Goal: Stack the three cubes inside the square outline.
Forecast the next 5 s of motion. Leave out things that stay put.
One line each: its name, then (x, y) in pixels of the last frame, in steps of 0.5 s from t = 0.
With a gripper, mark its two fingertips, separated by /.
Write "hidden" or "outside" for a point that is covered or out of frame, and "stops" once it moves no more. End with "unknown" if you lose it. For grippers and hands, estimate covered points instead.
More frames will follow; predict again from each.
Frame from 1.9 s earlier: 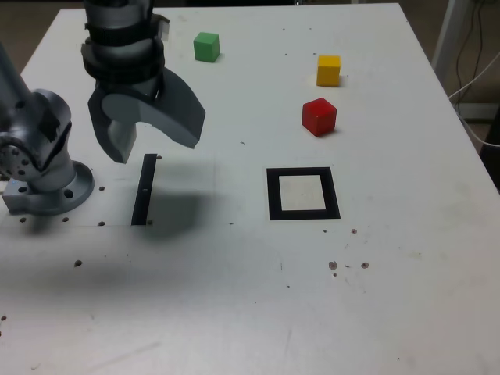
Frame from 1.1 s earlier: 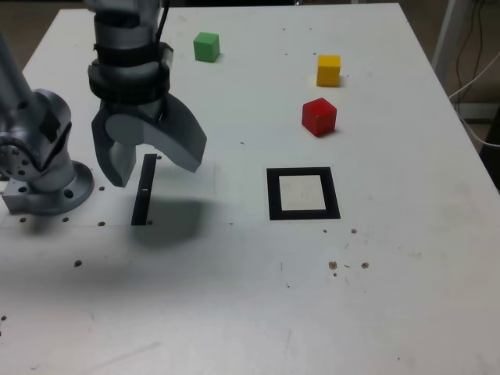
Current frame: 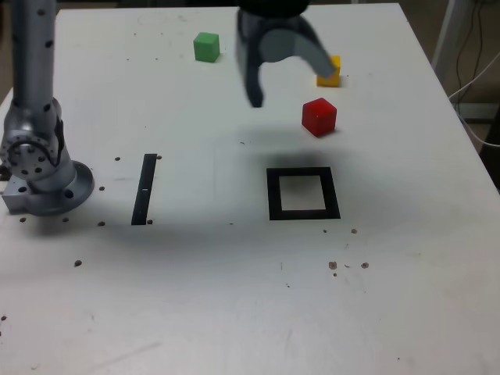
red cube: (320, 117) (320, 117) (320, 117) (320, 117) (322, 117) (323, 114) (320, 96) (299, 130) (293, 164) (296, 179) (298, 182)
gripper: (324, 94)/(258, 96) (359, 69)/(303, 78) (347, 97)/(298, 102) (342, 114)/(301, 119) (339, 119)/(308, 123) (335, 125)/(313, 128) (319, 108)/(311, 110) (295, 138)/(284, 139) (289, 176)/(277, 175) (295, 190)/(281, 188) (320, 196)/(284, 191)

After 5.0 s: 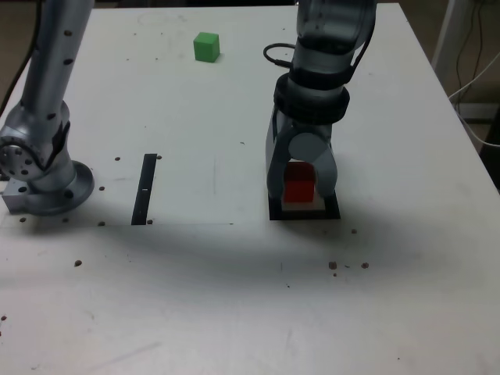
yellow cube: hidden hidden hidden hidden (328, 70) (328, 70) (328, 70) (328, 71) (326, 71) (317, 80) (302, 96)
gripper: (320, 196)/(284, 191) (323, 199)/(282, 193) (346, 191)/(279, 183) (345, 124)/(277, 121) (357, 44)/(297, 43) (364, 62)/(311, 57) (356, 70)/(312, 64) (357, 76)/(318, 71) (335, 82)/(316, 79) (329, 74)/(318, 73) (304, 100)/(292, 97)

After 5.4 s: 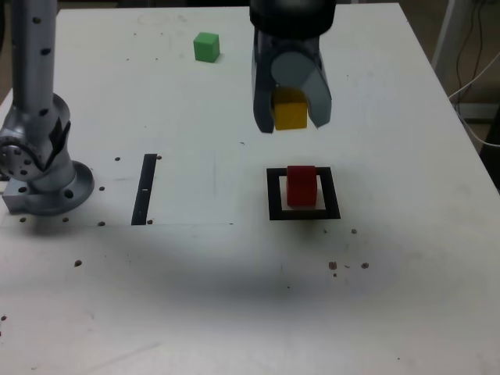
yellow cube: (290, 109) (305, 134) (306, 156) (308, 170) (305, 168) stops
gripper: (292, 123)/(277, 122) (306, 148)/(292, 147) (305, 166)/(291, 164) (309, 188)/(294, 186) (306, 181)/(291, 179) (326, 182)/(291, 178) (356, 181)/(287, 173) (315, 144)/(246, 134) (293, 83)/(231, 70) (256, 41)/(202, 27) (240, 14)/outside

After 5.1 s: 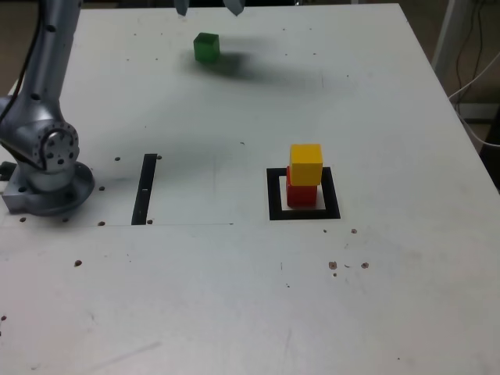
green cube: (206, 47) (206, 47) (206, 47) (206, 47) (208, 48) (224, 24) (257, 43) (280, 79) (291, 106) (298, 124) (303, 139)
gripper: (238, 22)/(189, 3) (229, 40)/(183, 21) (231, 53)/(190, 35) (216, 51)/(192, 42) (216, 55)/(201, 50) (227, 32)/(214, 28) (266, 46)/(250, 41) (289, 95)/(271, 91) (307, 133)/(287, 129) (305, 153)/(281, 147) (312, 152)/(288, 146)

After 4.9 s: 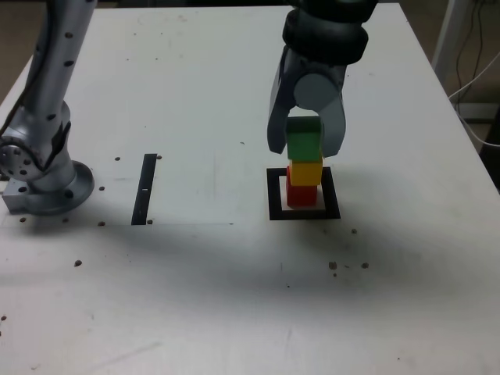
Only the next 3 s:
green cube: (304, 139) (302, 140) (304, 140) (312, 142) (317, 144) stops
gripper: (311, 153)/(288, 147) (310, 154)/(282, 147) (323, 157)/(288, 149) (359, 157)/(285, 141) (352, 153)/(277, 137) (335, 123)/(256, 111) (232, 125)/(157, 109)

